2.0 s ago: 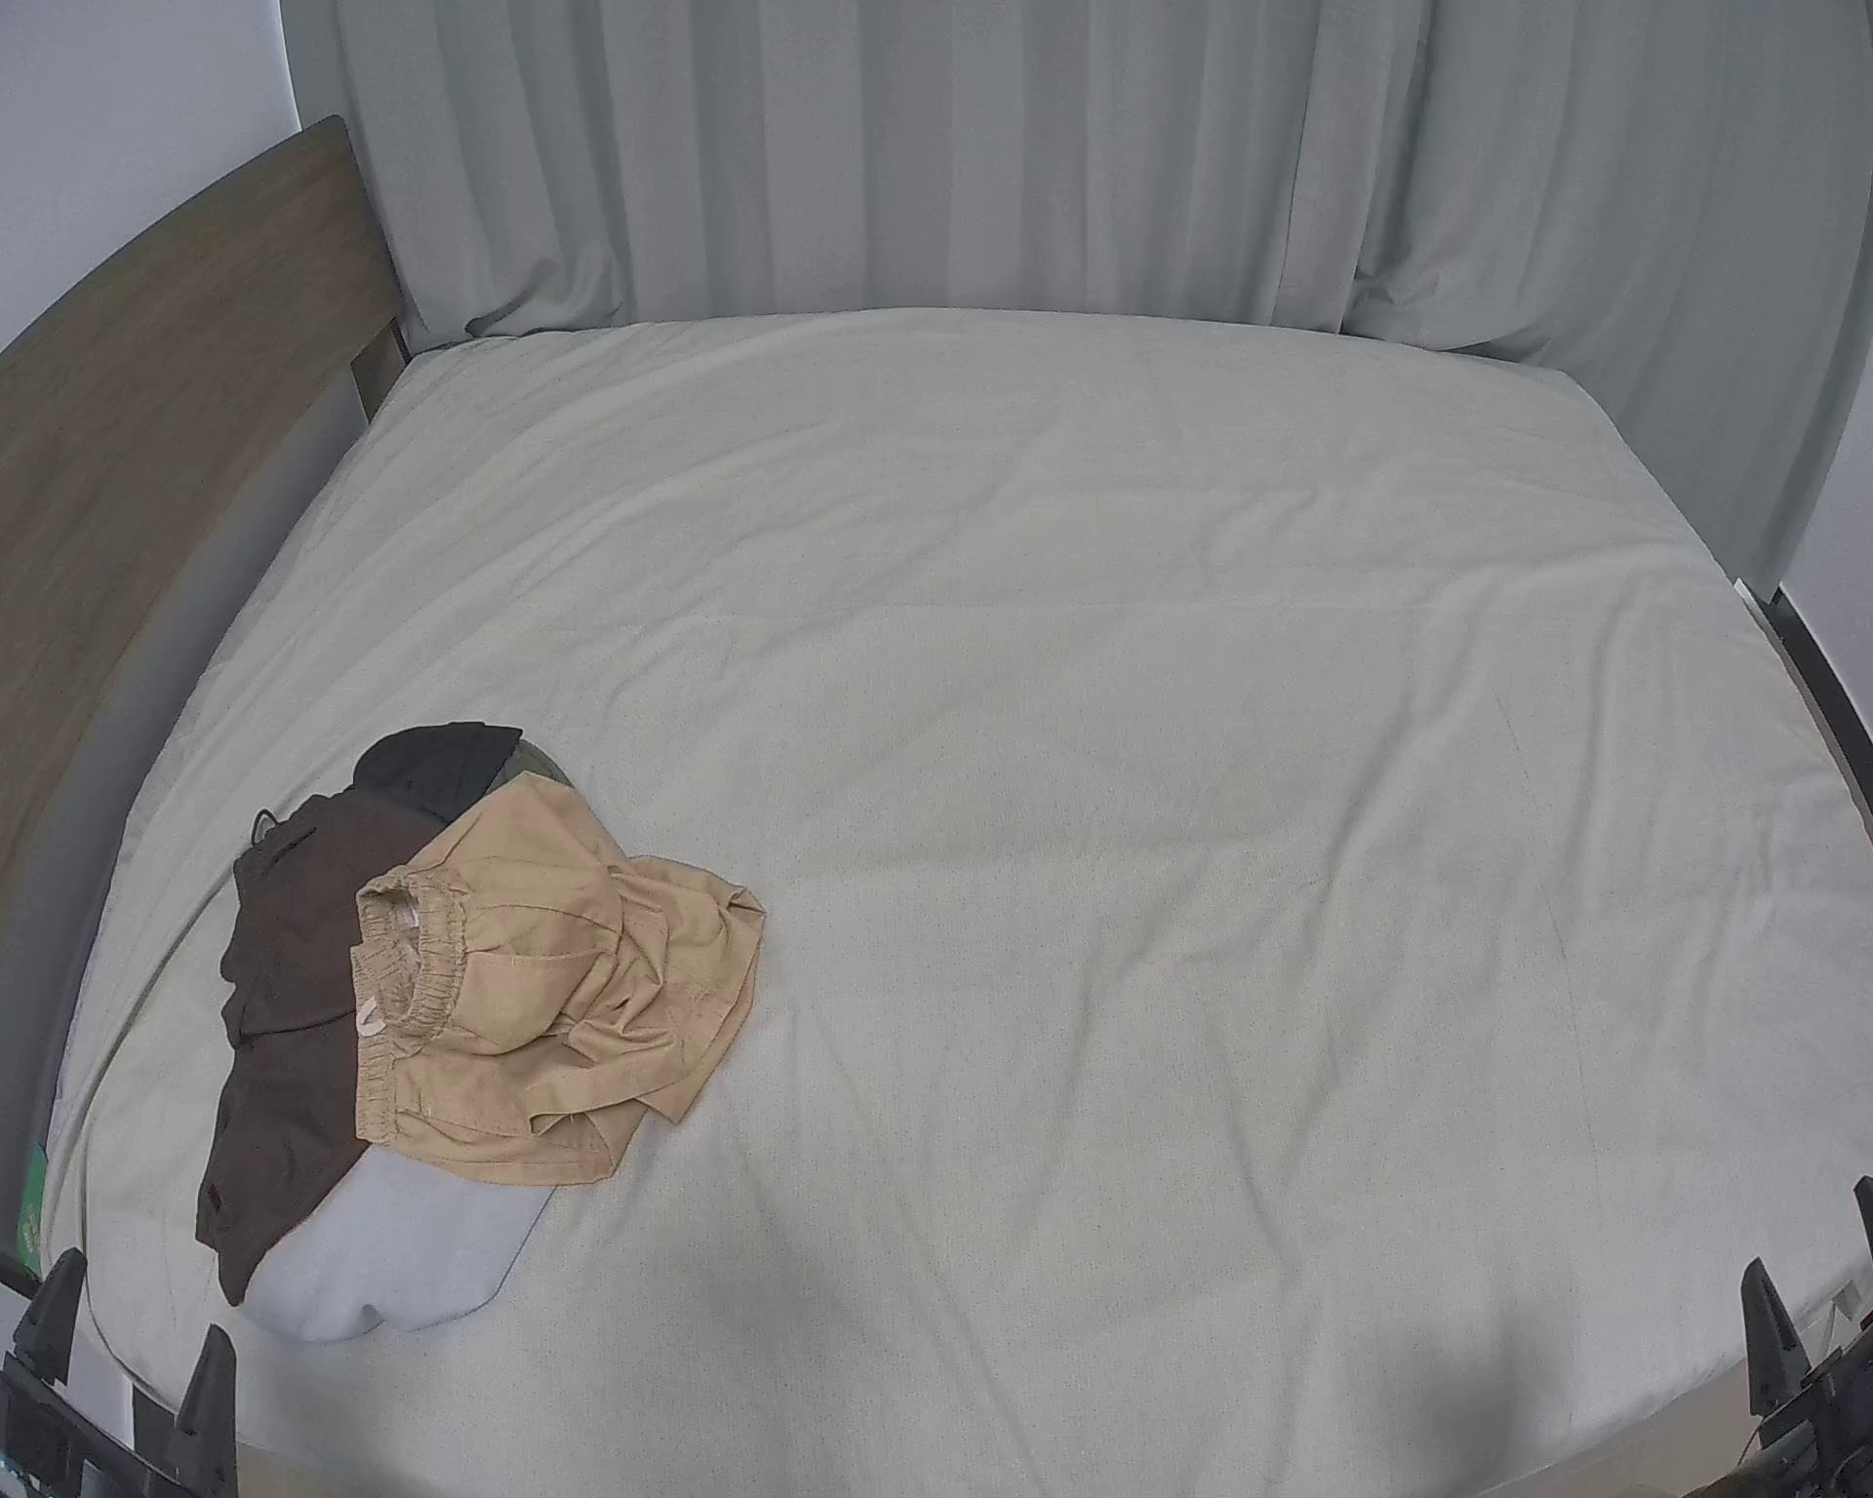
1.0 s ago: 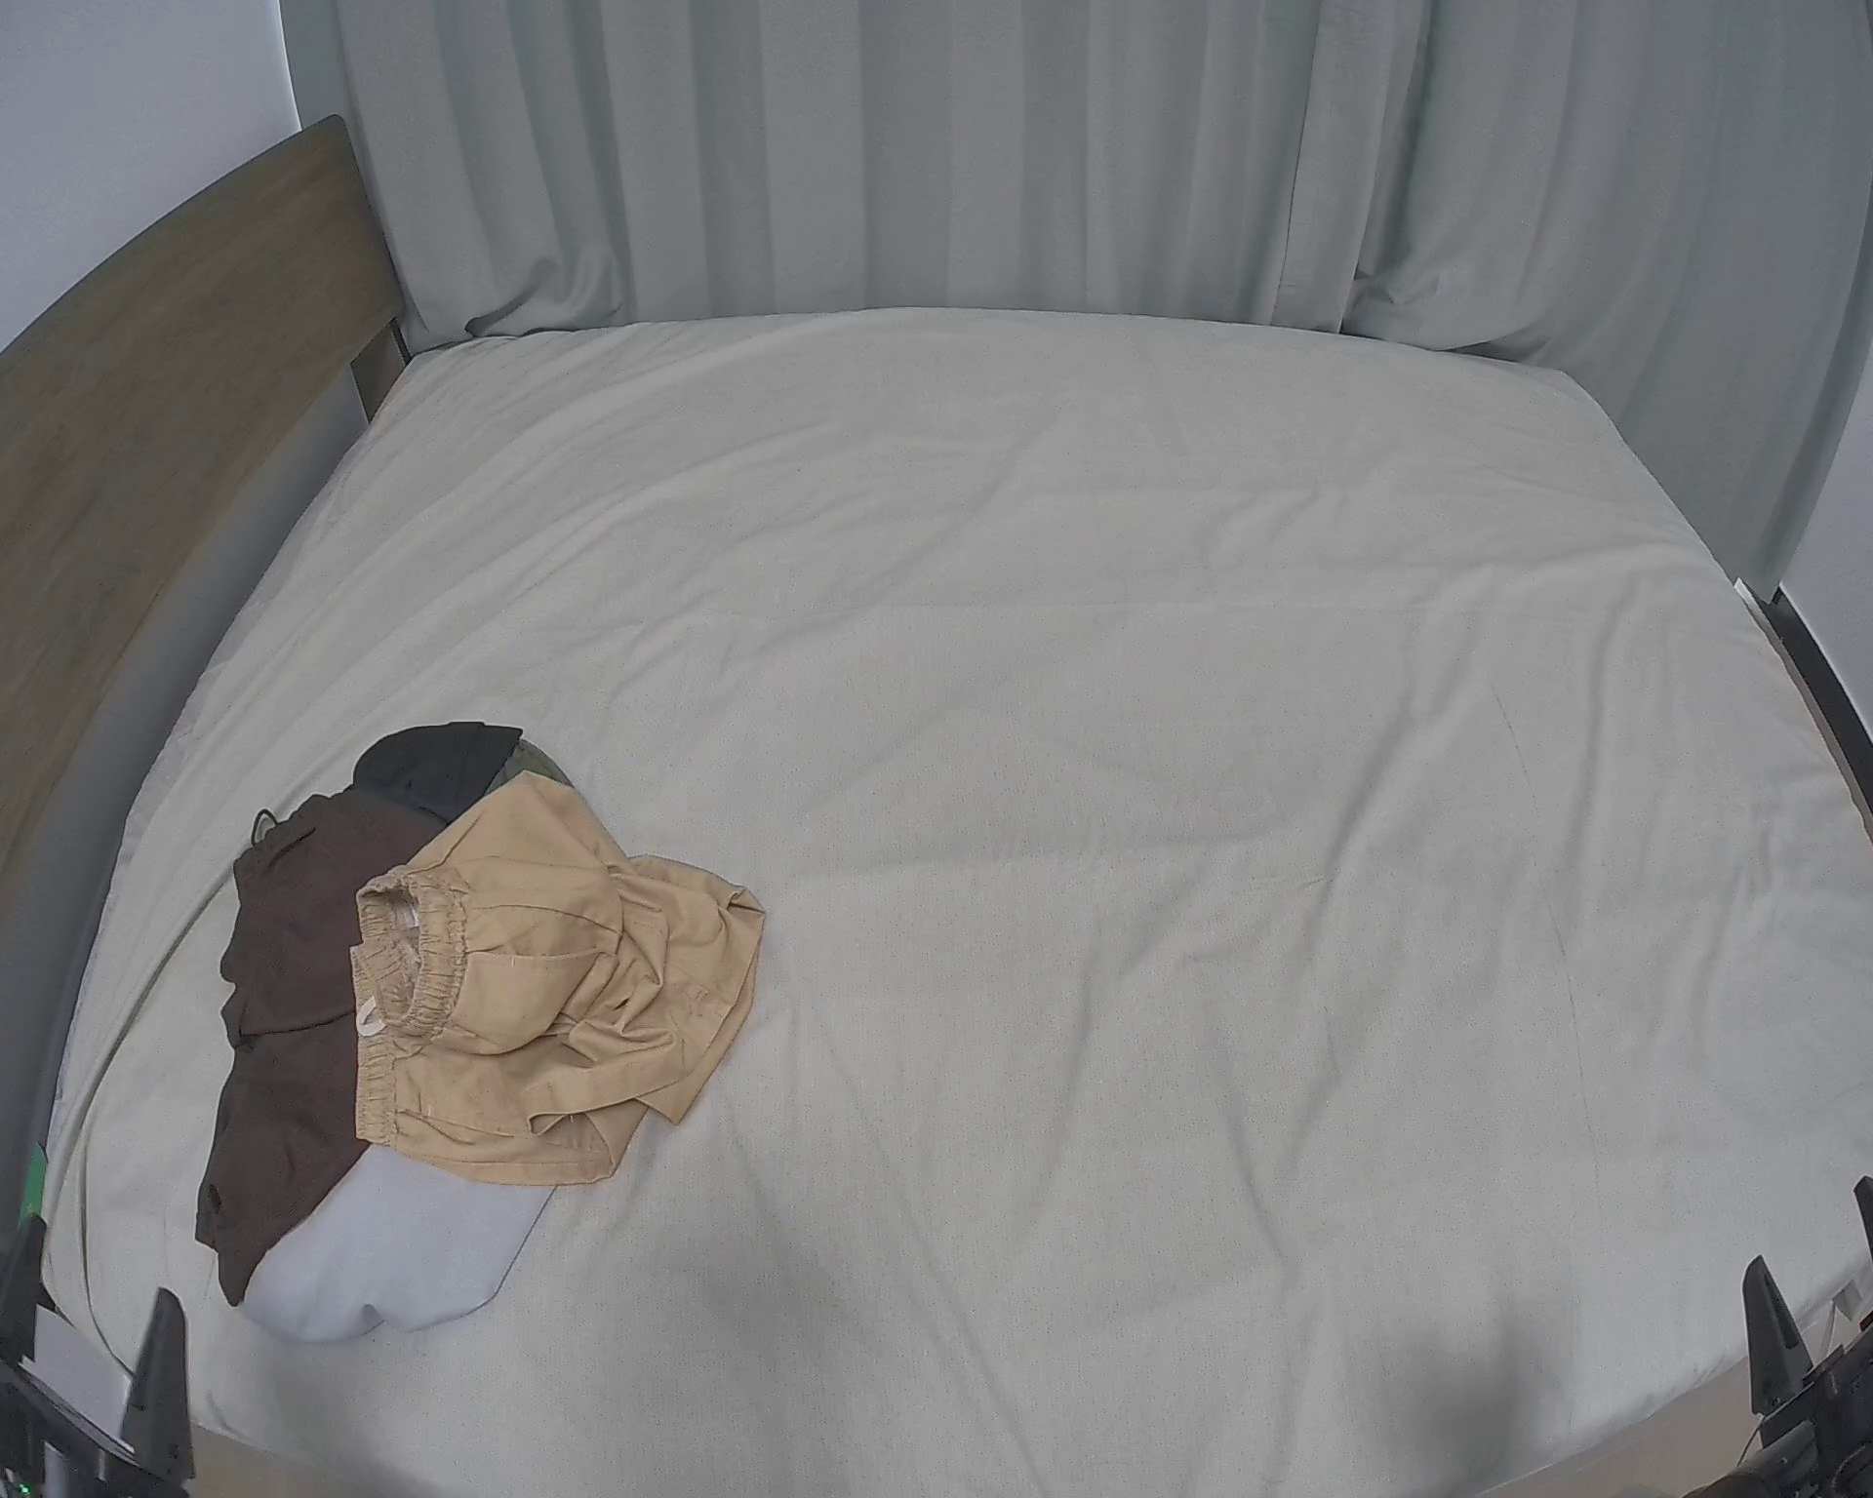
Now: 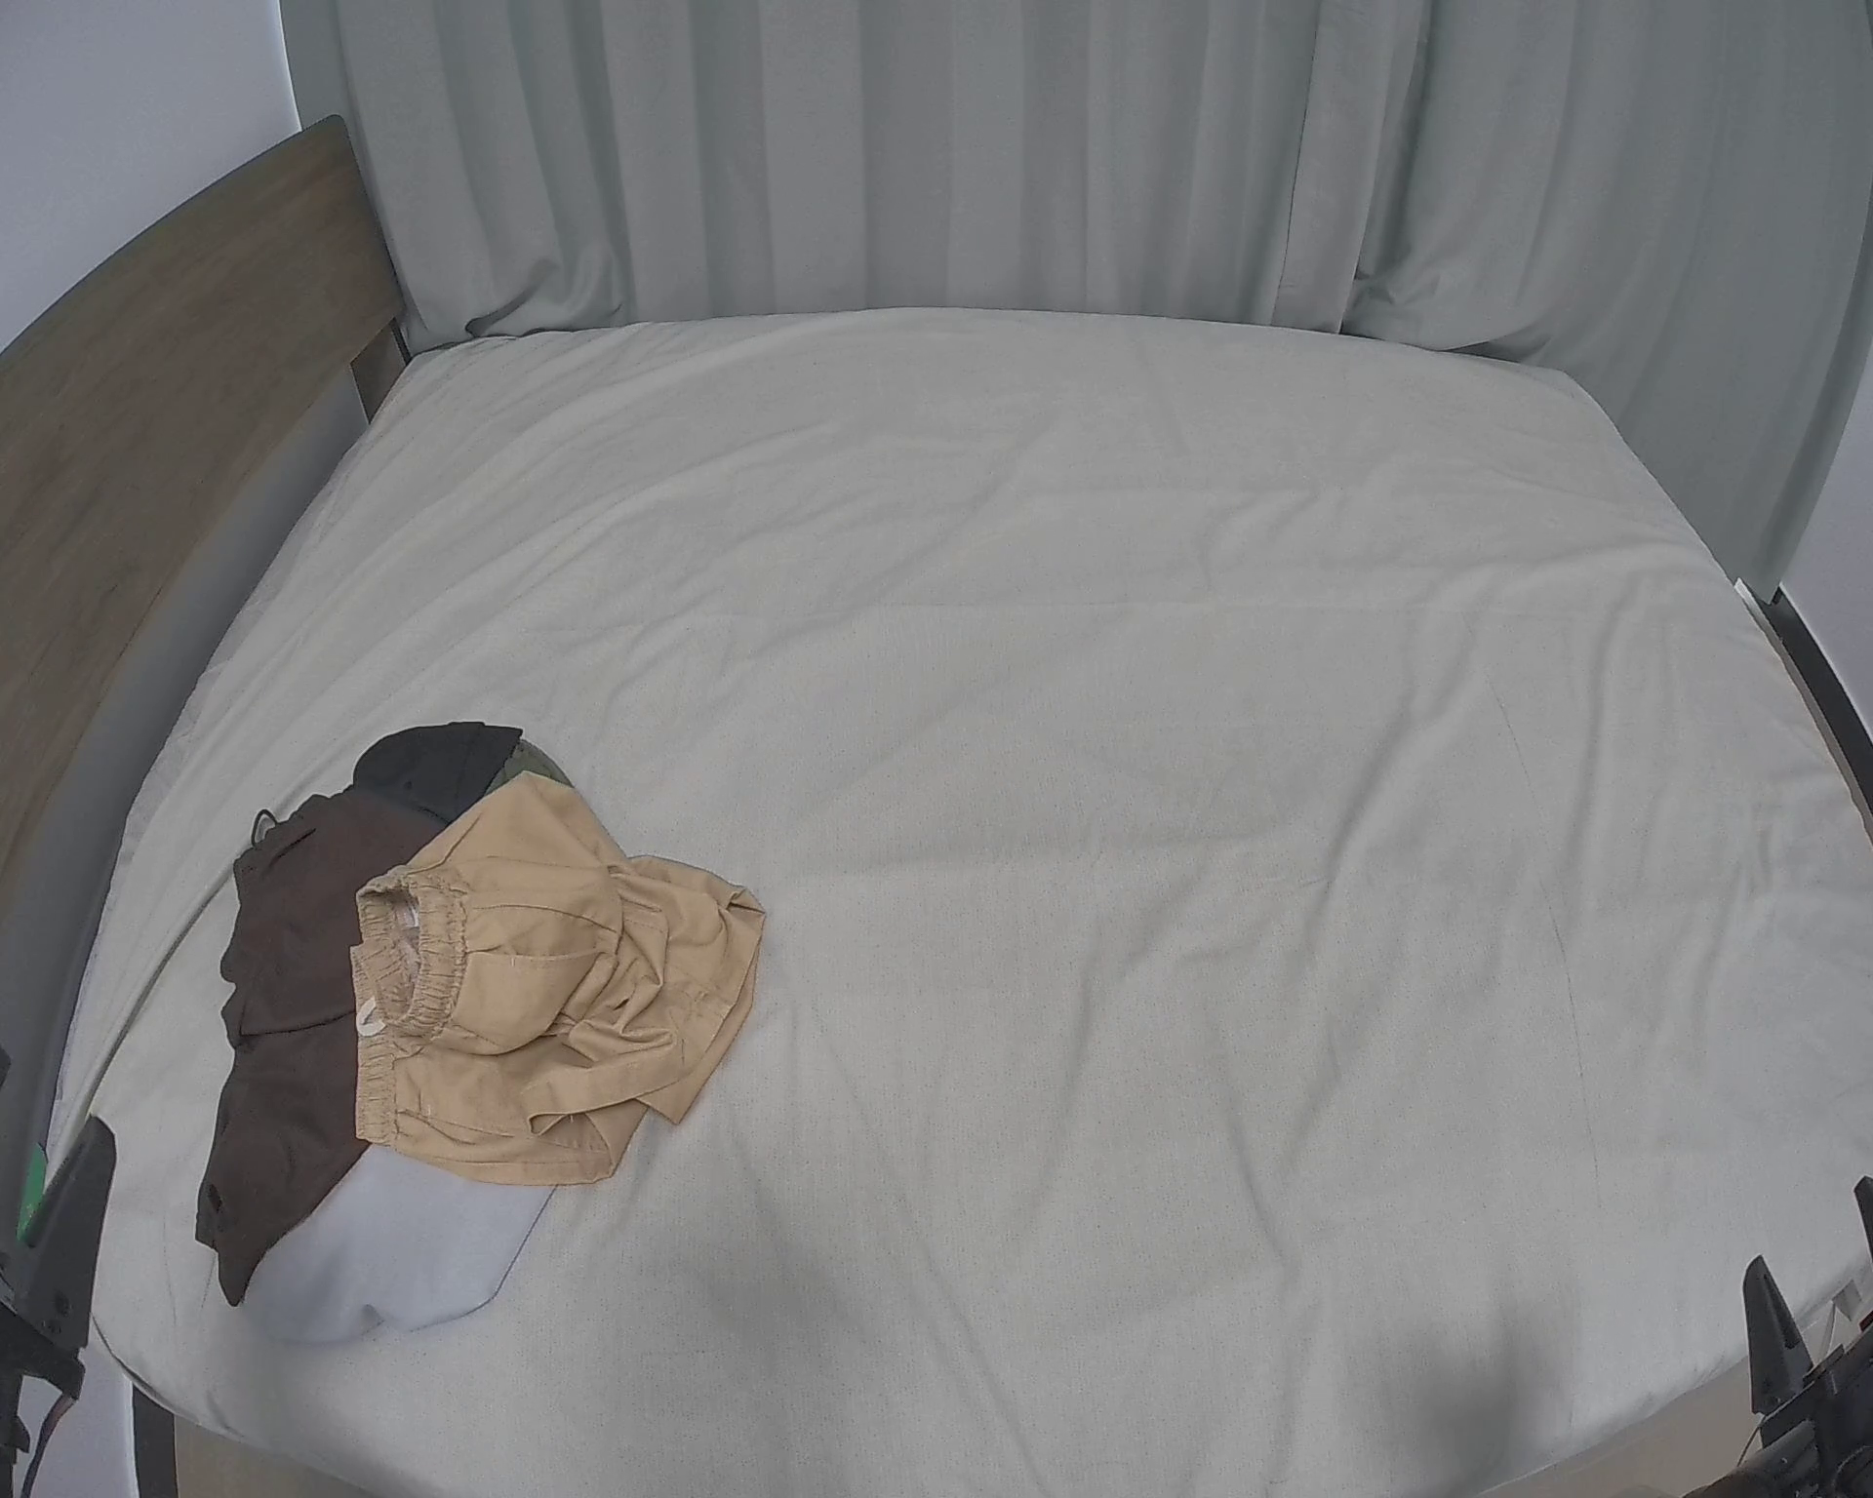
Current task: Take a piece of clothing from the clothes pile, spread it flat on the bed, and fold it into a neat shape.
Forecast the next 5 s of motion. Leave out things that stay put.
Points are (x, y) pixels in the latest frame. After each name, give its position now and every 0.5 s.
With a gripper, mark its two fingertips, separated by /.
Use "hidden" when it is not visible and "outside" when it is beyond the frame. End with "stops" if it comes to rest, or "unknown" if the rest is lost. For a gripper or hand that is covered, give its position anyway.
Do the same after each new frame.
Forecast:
robot's left gripper: (7, 1054)/(103, 1127) (91, 1009)/(173, 1054) (181, 1030)/(276, 1077) (239, 1037)/(327, 1068) (238, 1007)/(314, 1011) (247, 921)/(323, 900) (289, 928)/(364, 901) (334, 933)/(411, 912) (382, 945)/(466, 932) (431, 944)/(515, 933) (460, 941)/(546, 930)

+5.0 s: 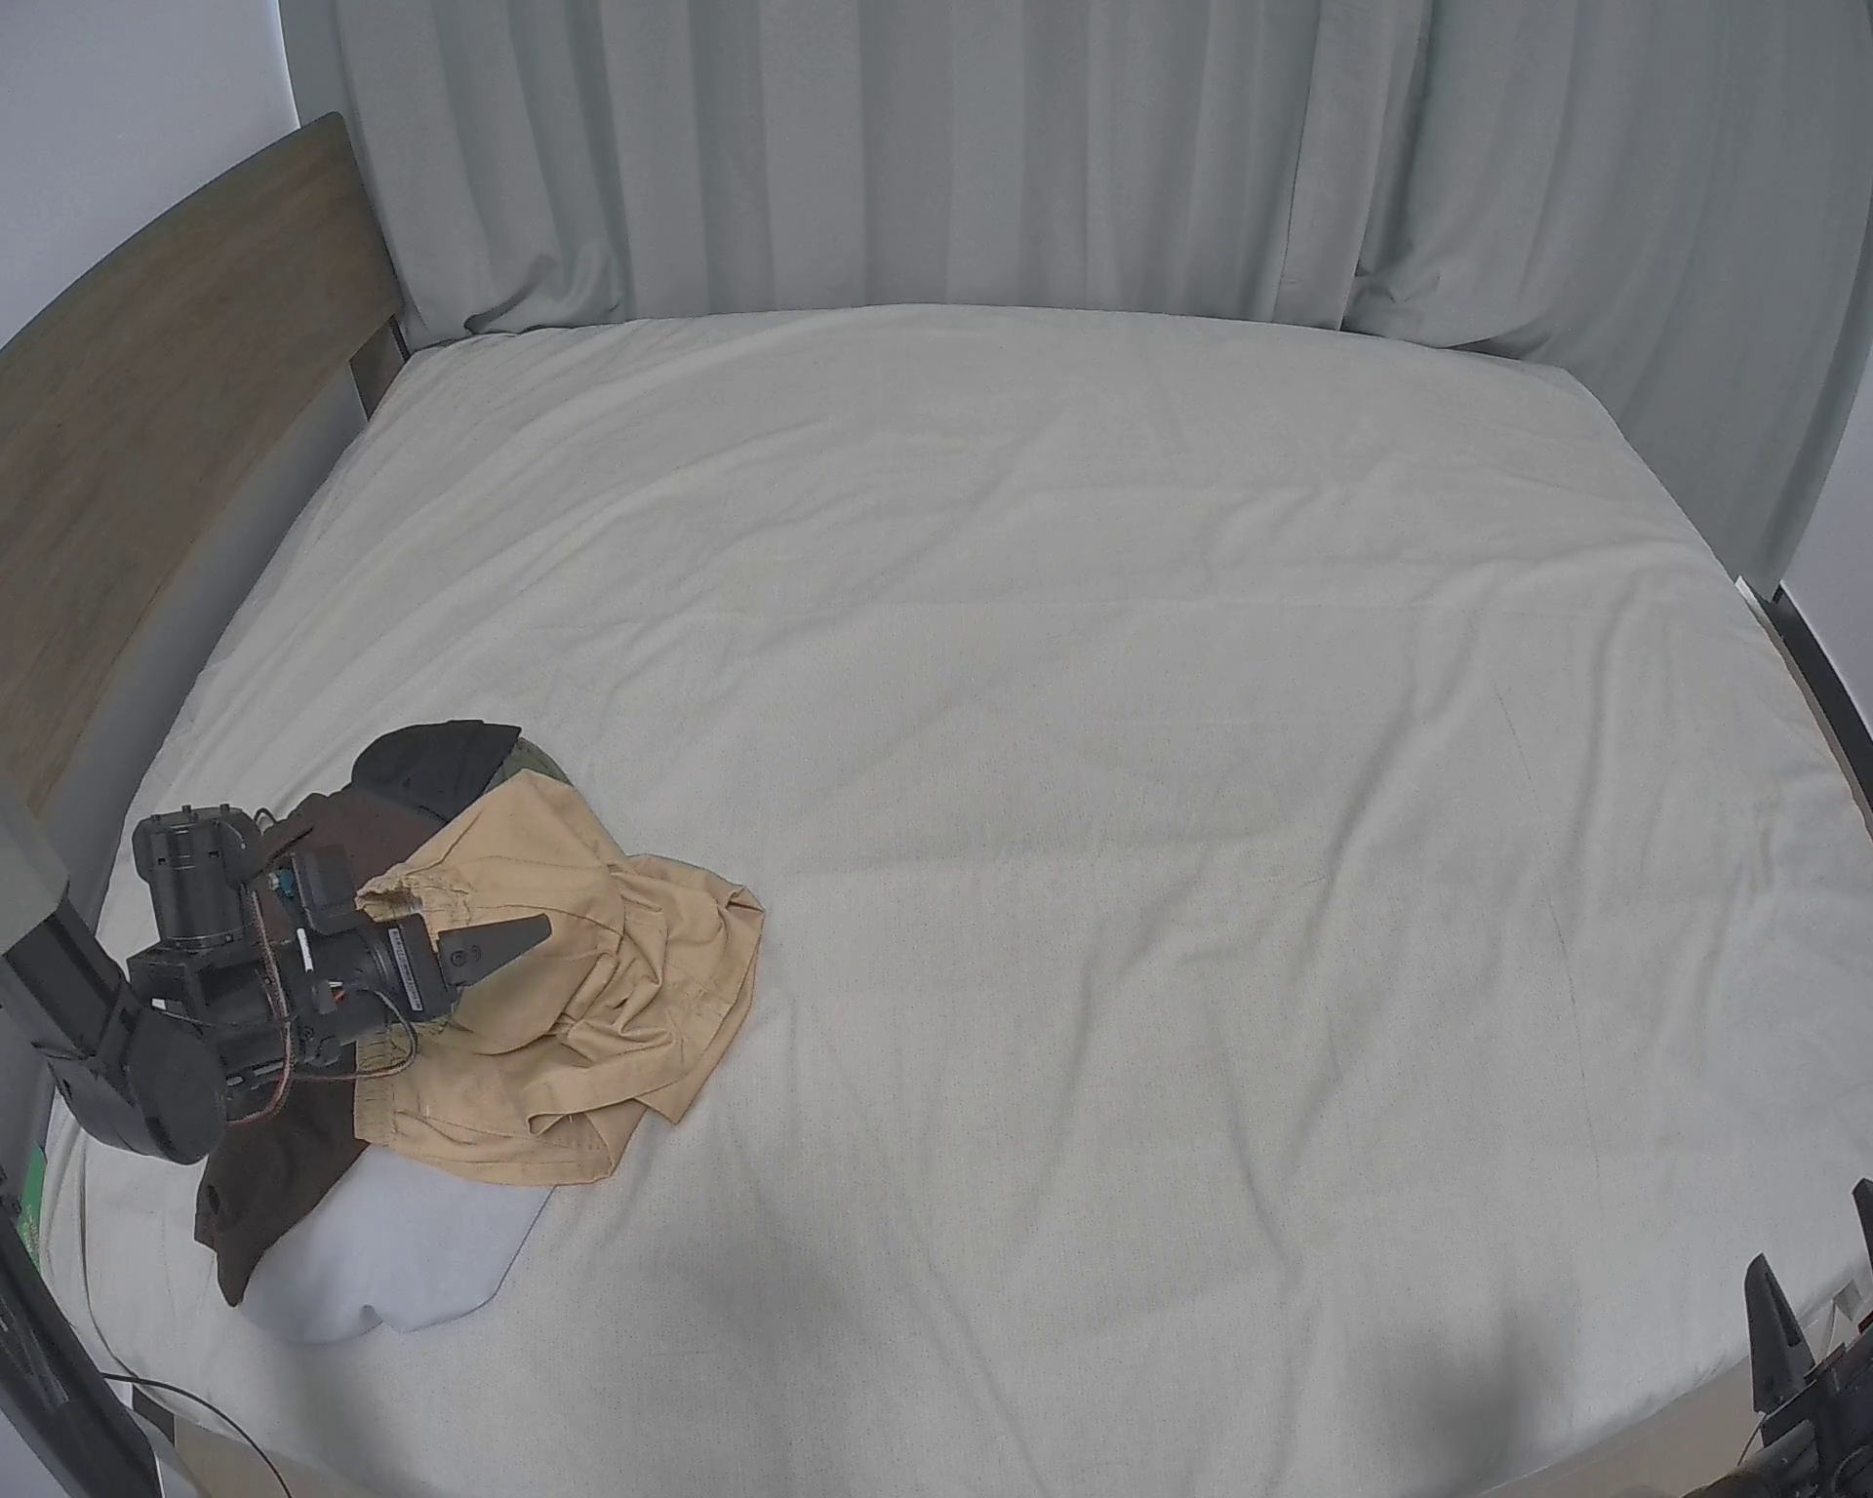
tan drawstring shorts: (547, 986) (547, 986) (547, 986) (549, 988) (551, 989) (553, 988) (554, 984) (557, 978) (561, 972) (572, 963) (599, 955)
robot's left gripper: (460, 941)/(546, 930) (472, 944)/(559, 933) (512, 947)/(517, 947) (503, 943)/(508, 942) (482, 931)/(487, 930) (473, 905)/(478, 904) (459, 907)/(463, 906) (469, 883)/(472, 880) (462, 882)/(465, 880) (431, 814)/(433, 808) (407, 731)/(408, 723)

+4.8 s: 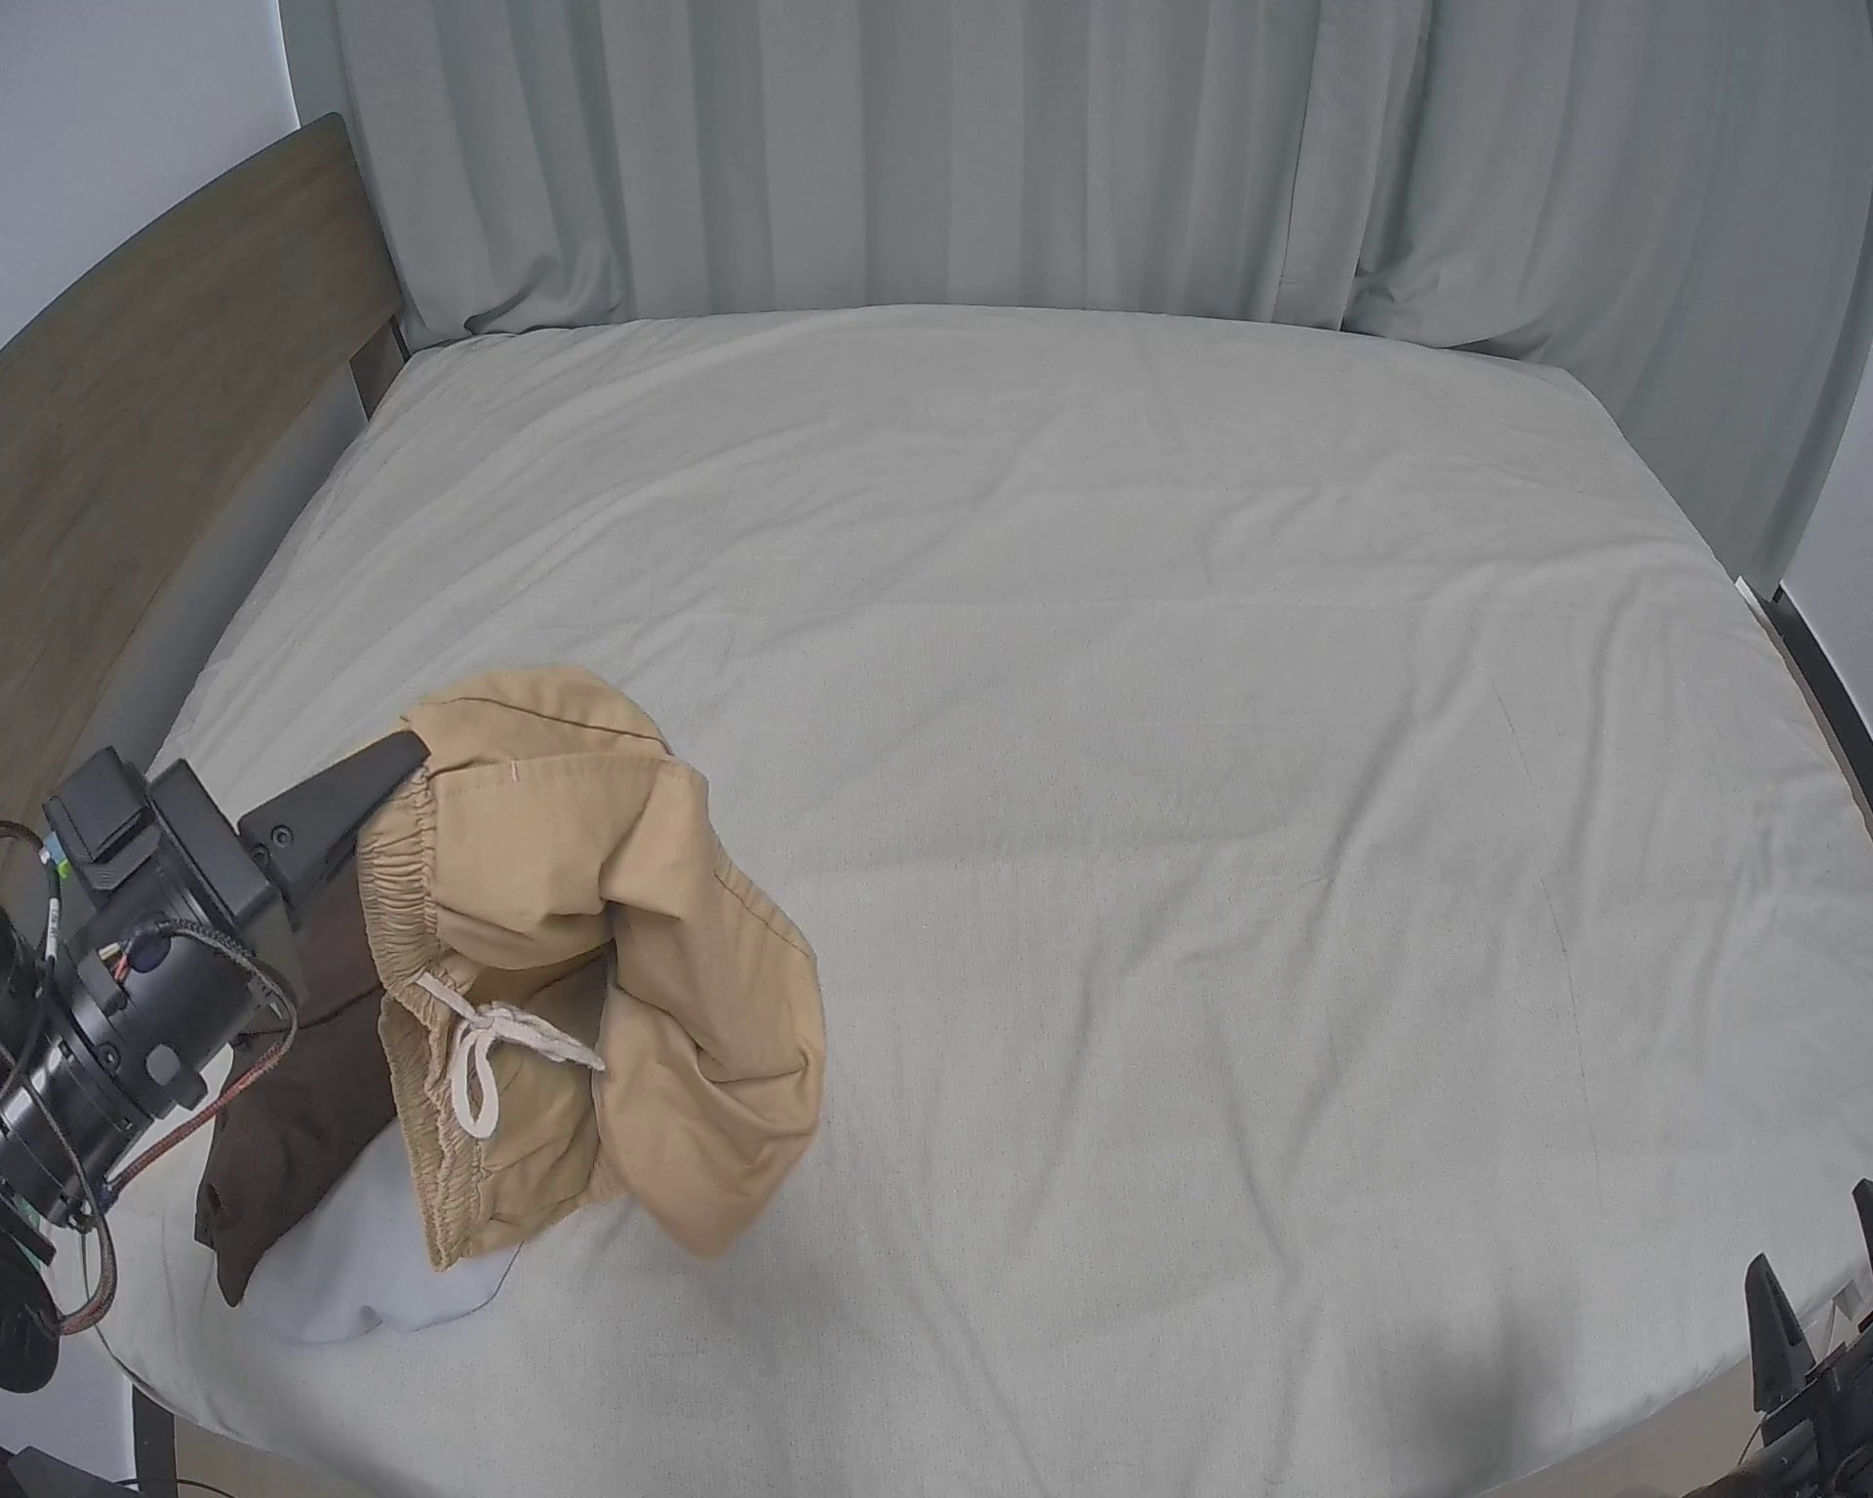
tan drawstring shorts: (582, 954) (623, 957) (670, 936) (794, 977) (1000, 1012) (1448, 1003) (1165, 1123) (1106, 1129) (1062, 1144) (1062, 1144) (1051, 1156)
robot's left gripper: (414, 759)/(414, 752) (397, 683)/(396, 673) (425, 592)/(422, 579) (630, 768)/(634, 760) (1228, 787)/(1238, 780) (1439, 595)/(1450, 584) (1032, 873)/(1040, 869) (766, 935)/(772, 931) (660, 970)/(666, 967) (674, 977)/(681, 977) (651, 1021)/(657, 1025)

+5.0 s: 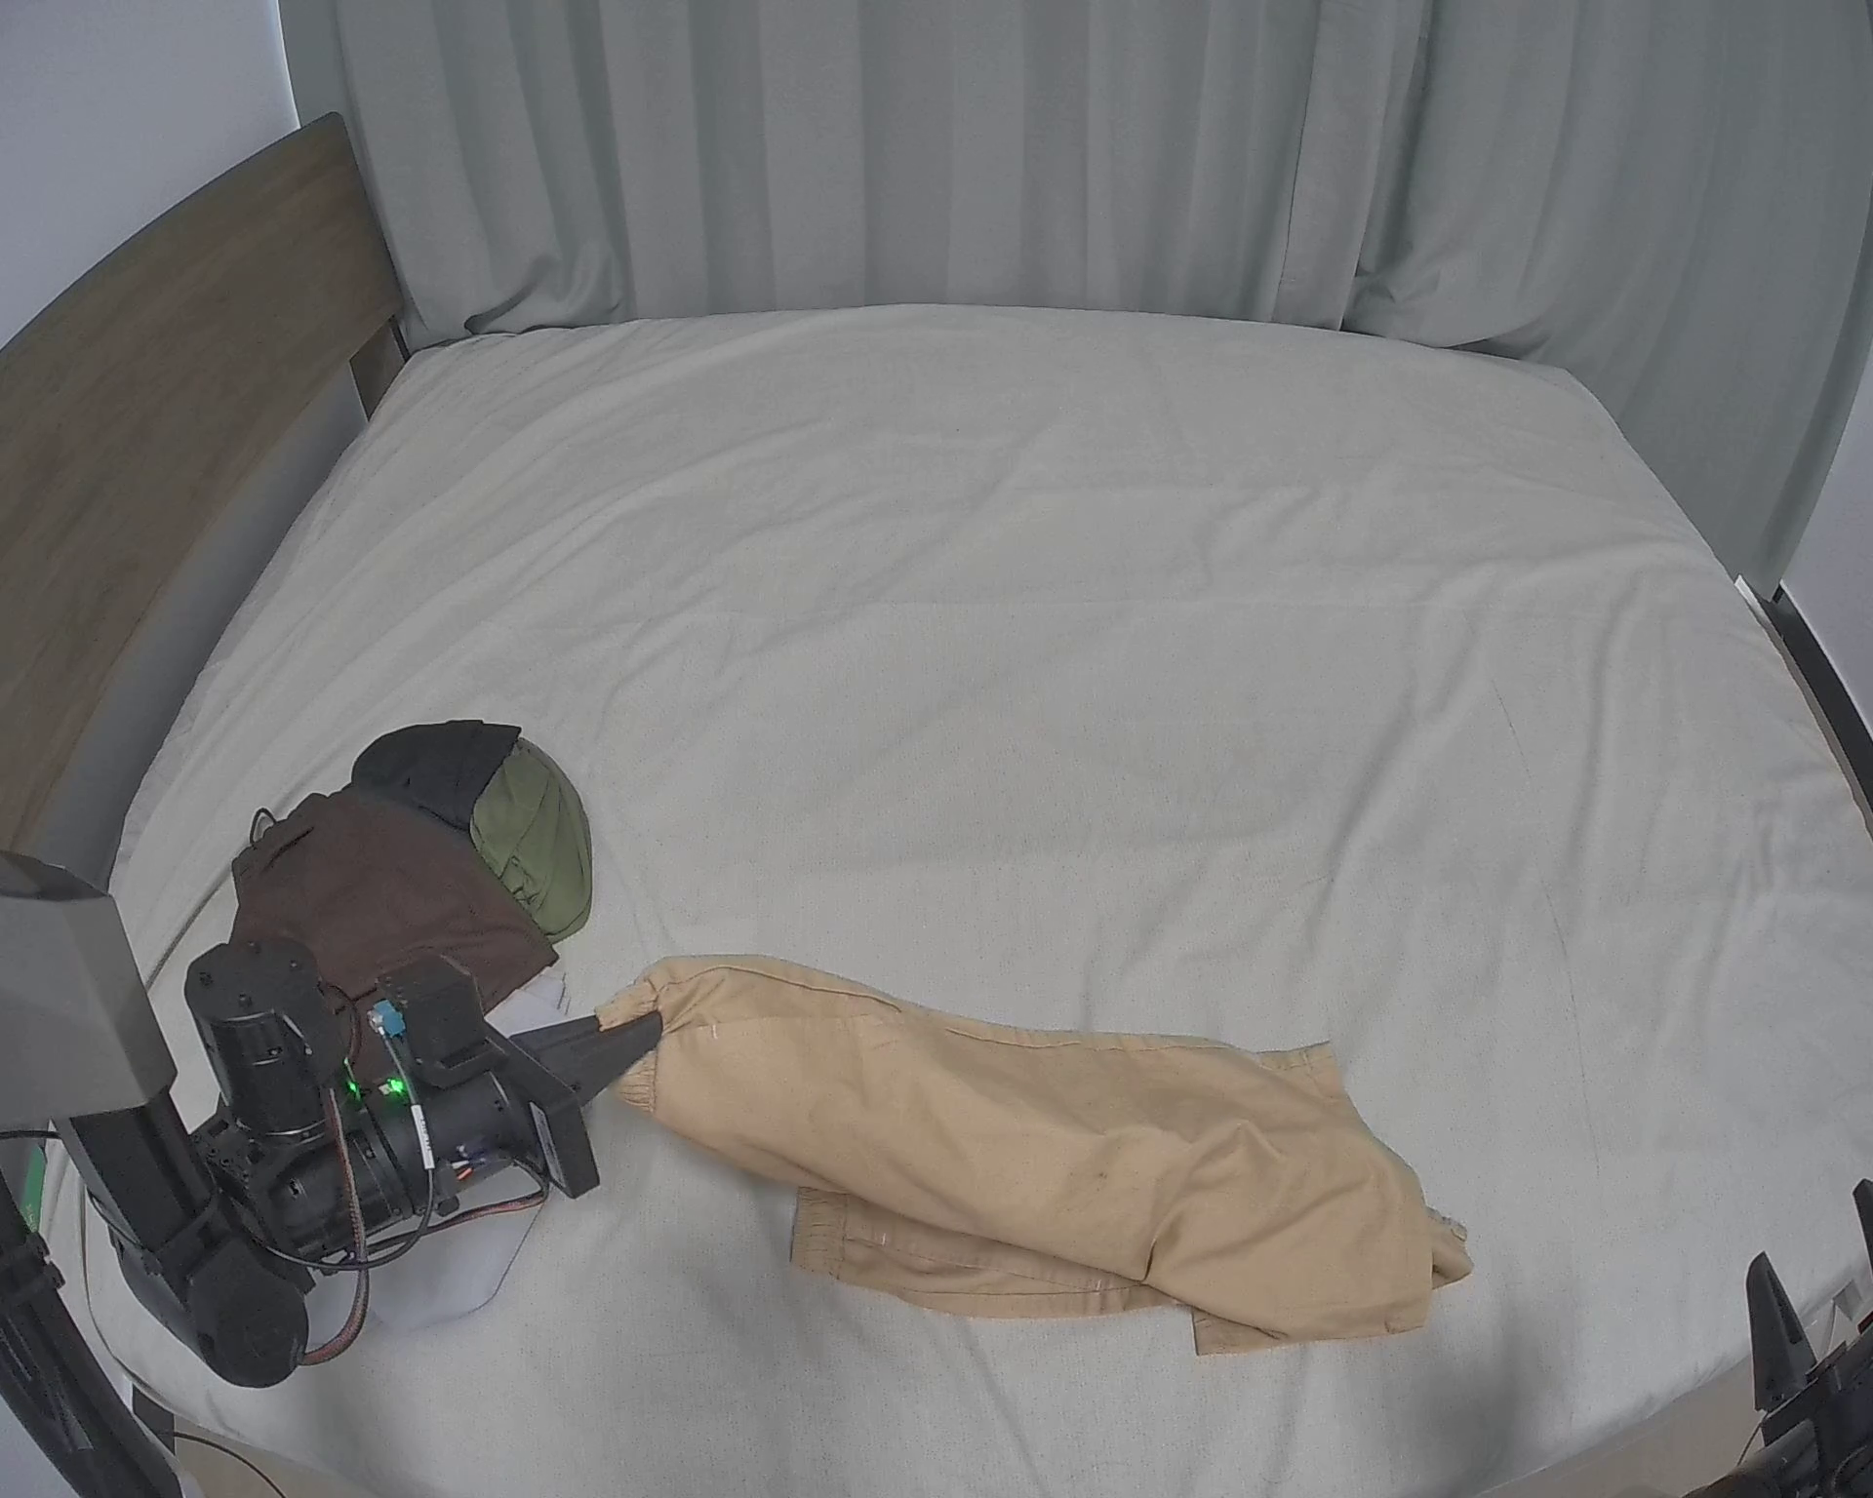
robot's right gripper: (1762, 1256)/(1860, 1185) (1761, 1257)/(1860, 1184) (1759, 1258)/(1859, 1185) (1850, 1173)/outside (1859, 1088)/outside (1766, 1121)/(1848, 1019) (1673, 1143)/(1747, 1027) (1594, 1098)/(1664, 991) (1549, 1094)/(1623, 1006) (1503, 1084)/(1579, 1032) (1475, 1100)/(1555, 1068)

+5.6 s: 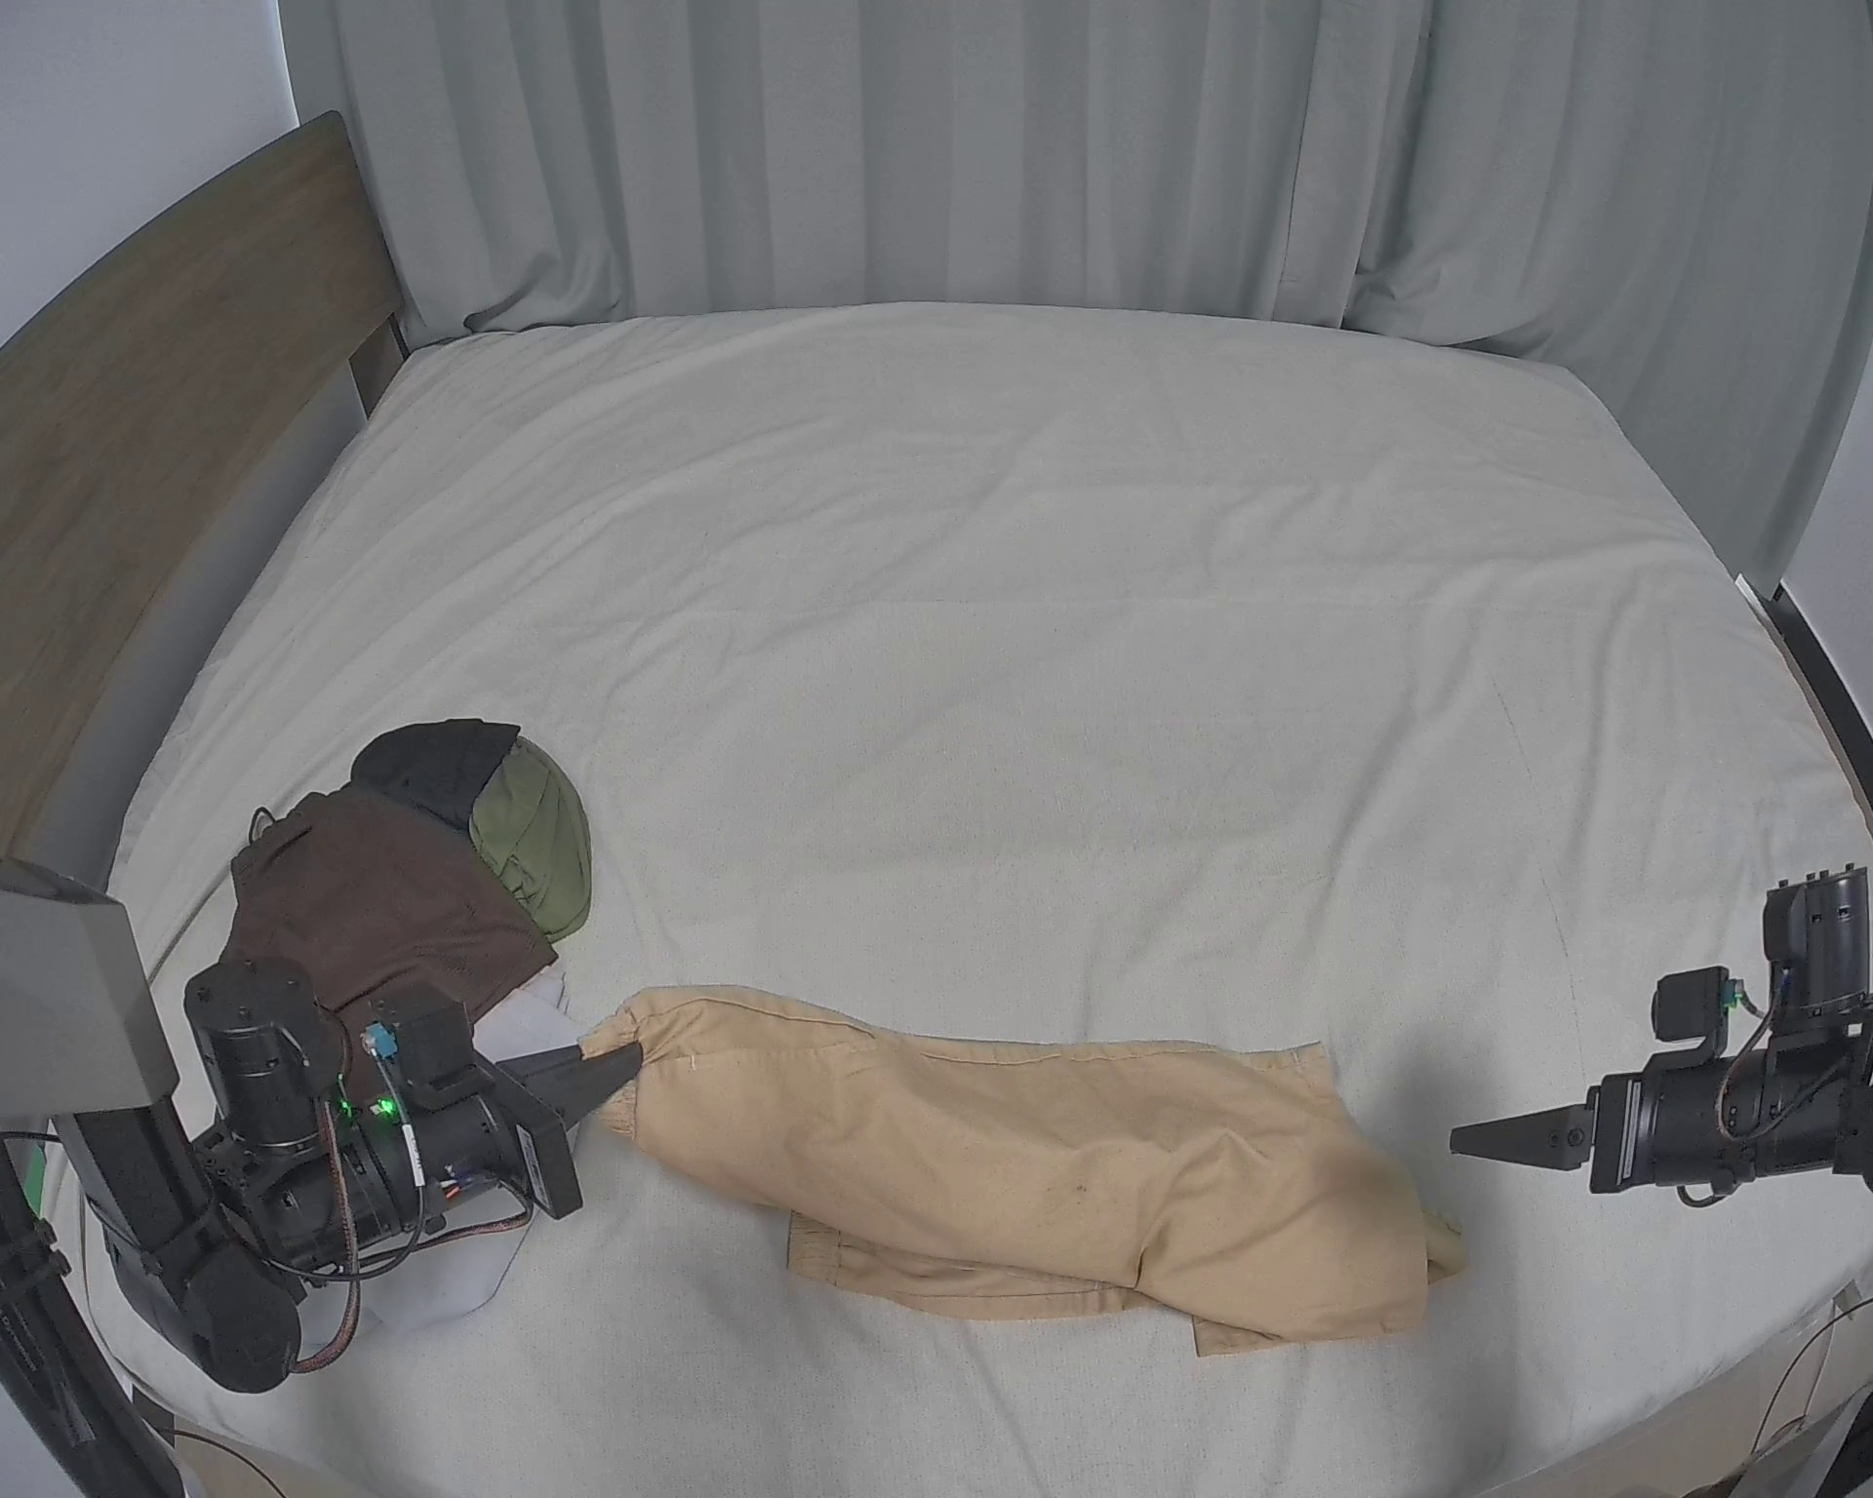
robot's right gripper: (1455, 1133)/(1533, 1123) (1417, 1149)/(1494, 1152) (1387, 1166)/(1464, 1173) (1352, 1164)/(1426, 1184) (1348, 1163)/(1391, 1181) (1373, 1190)/(1375, 1190) (1351, 1326)/(1354, 1324) (1340, 1324)/(1346, 1319) (1332, 1219)/(1388, 1203) (1324, 1149)/(1384, 1147) (1307, 1132)/(1366, 1129)

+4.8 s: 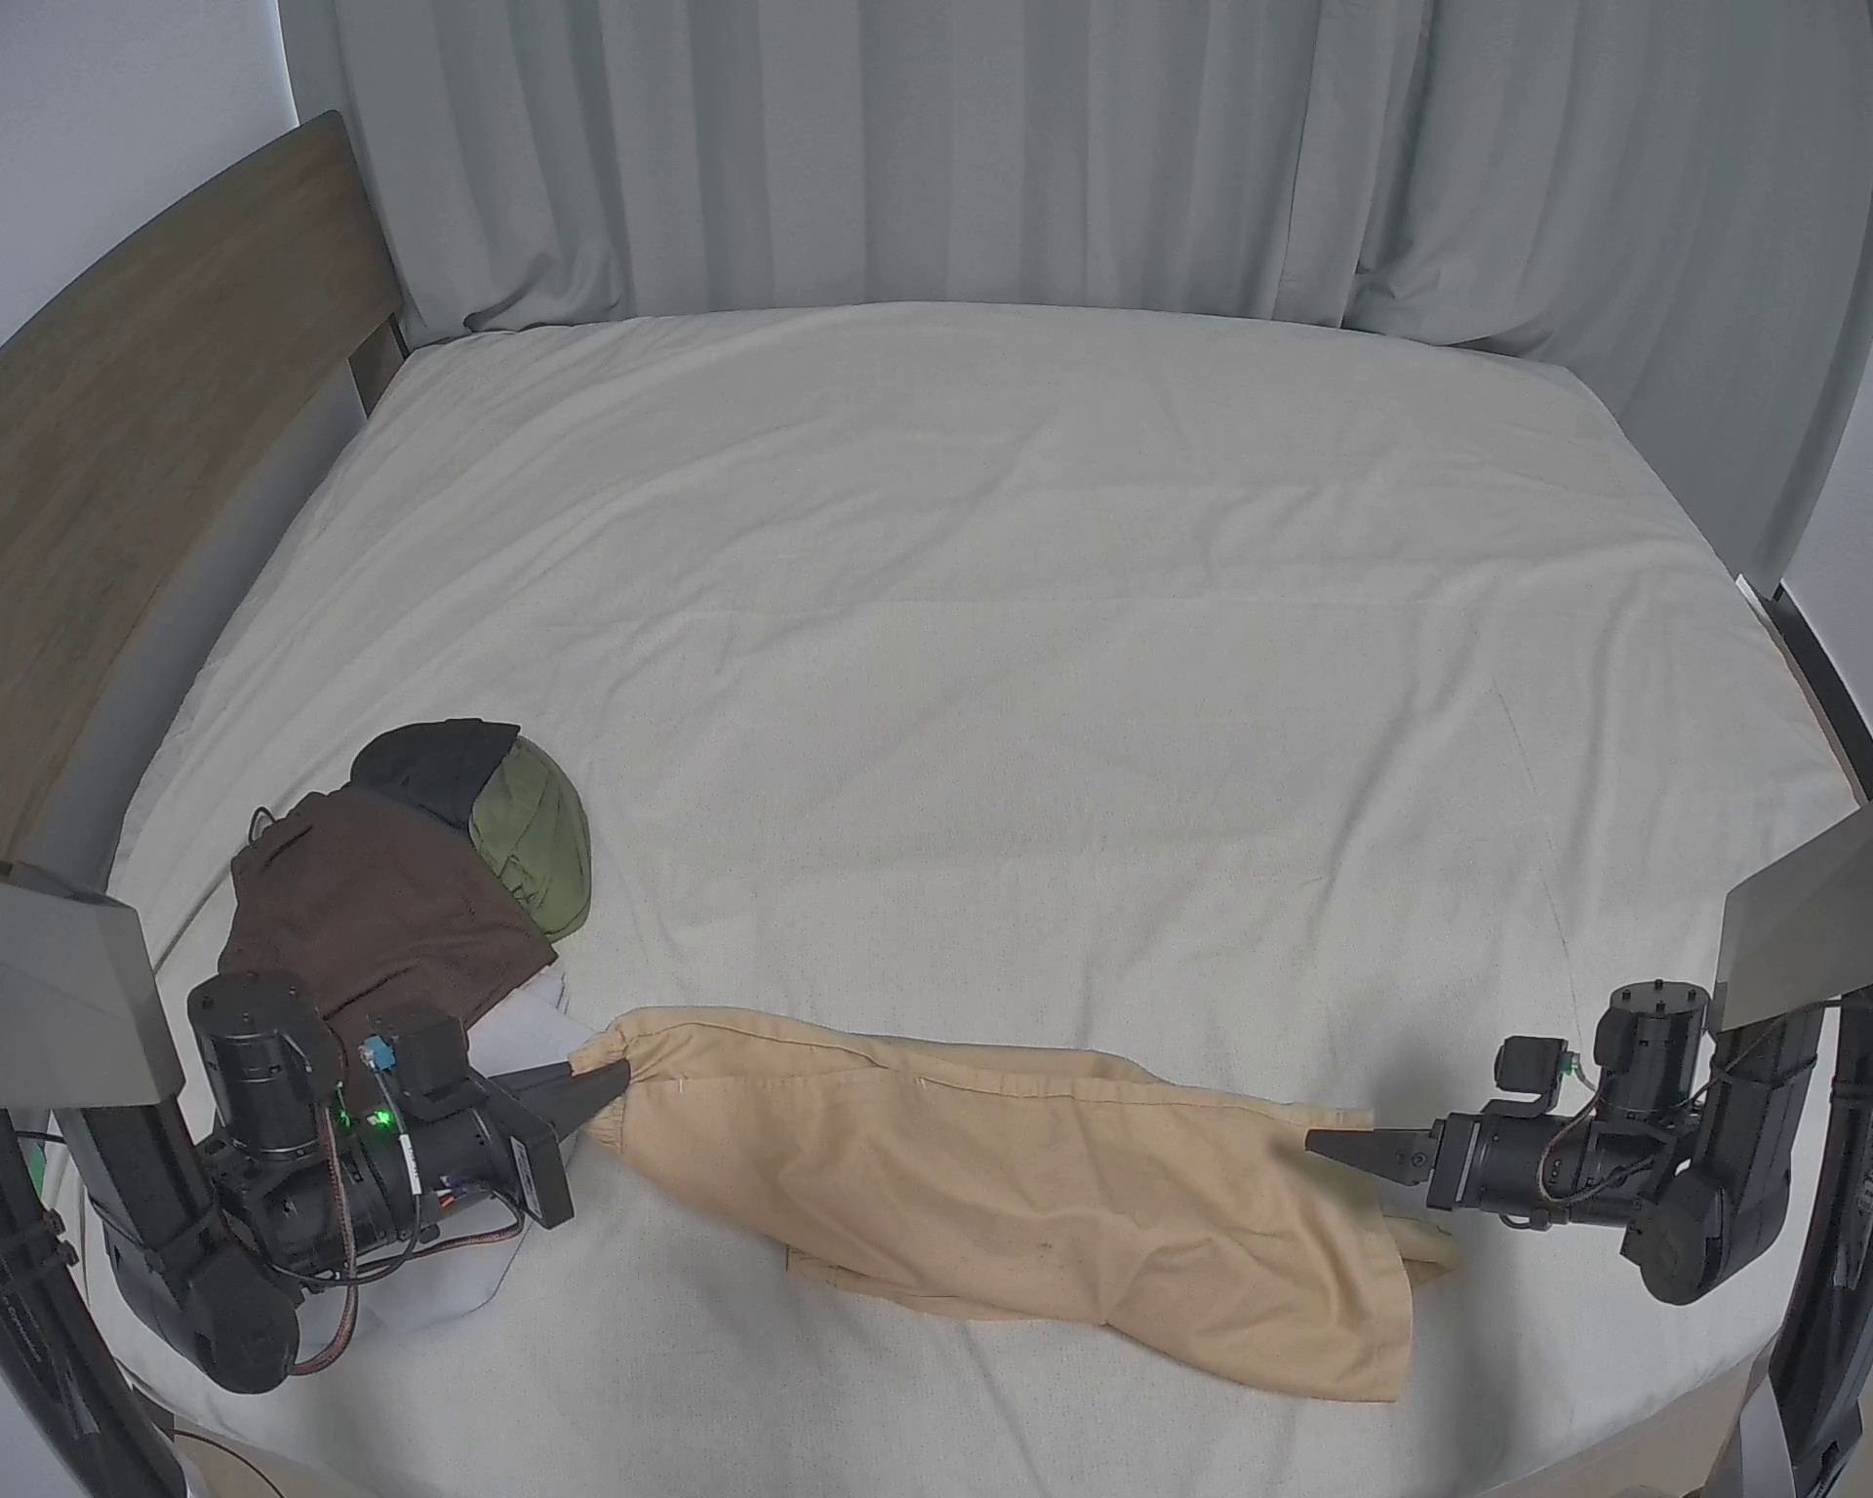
tan drawstring shorts: (1039, 1191) (1040, 1190) (1041, 1188) (1044, 1185) (1048, 1179) (1045, 1179) (1045, 1175) (1045, 1170) (1044, 1147) (1043, 1104) (1045, 1083)
robot's left gripper: (619, 1069)/(625, 1073) (620, 1070)/(626, 1074) (620, 1070)/(627, 1074) (617, 1059)/(623, 1063) (616, 1057)/(622, 1061) (617, 1056)/(624, 1060) (619, 1058)/(625, 1062) (619, 1063)/(626, 1067) (621, 1030)/(628, 1033) (601, 907)/(608, 910) (592, 871)/(598, 874)
robot's right gripper: (1312, 1135)/(1371, 1132) (1293, 1121)/(1351, 1120) (1309, 1105)/(1324, 1105) (1347, 1059)/(1349, 1060) (1362, 1079)/(1364, 1080) (1310, 1080)/(1340, 1089) (1249, 1062)/(1293, 1073) (1264, 1033)/(1294, 1046) (1283, 996)/(1286, 997) (1300, 939)/(1302, 939) (1310, 912)/(1312, 912)

